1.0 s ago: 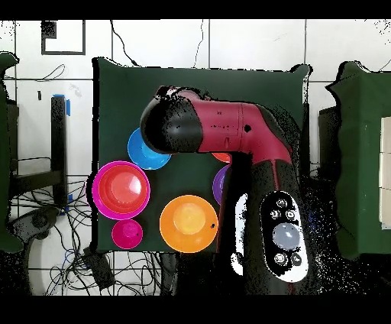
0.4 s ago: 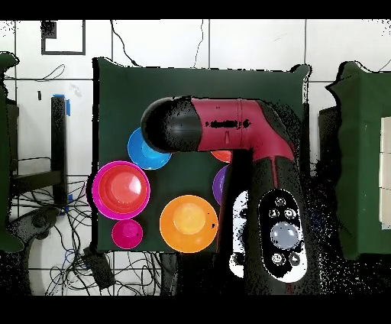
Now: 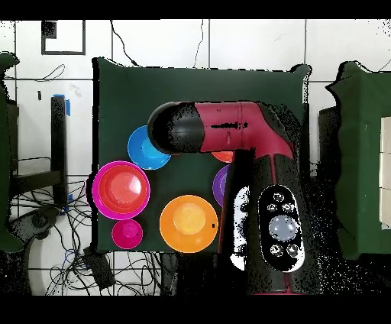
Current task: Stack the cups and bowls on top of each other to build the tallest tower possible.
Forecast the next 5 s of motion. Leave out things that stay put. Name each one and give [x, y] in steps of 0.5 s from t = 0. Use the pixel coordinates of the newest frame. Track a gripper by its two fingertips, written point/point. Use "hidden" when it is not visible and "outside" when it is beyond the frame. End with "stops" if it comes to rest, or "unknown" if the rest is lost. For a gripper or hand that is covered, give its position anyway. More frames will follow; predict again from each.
gripper: [196, 112]/[210, 116] [206, 123]/[219, 127] [212, 129]/[224, 133] [206, 125]/[219, 129] [202, 122]/[215, 127] [196, 127]/[209, 132] [198, 135]/[210, 140] [193, 143]/[204, 148] [180, 146]/[192, 152] [173, 138]/[185, 144] [172, 128]/[183, 134]

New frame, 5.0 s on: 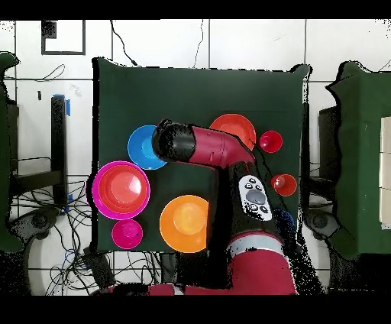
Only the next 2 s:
gripper: [172, 128]/[183, 134] [169, 126]/[180, 132] [165, 129]/[175, 135] [164, 130]/[174, 136] [169, 134]/[169, 134]

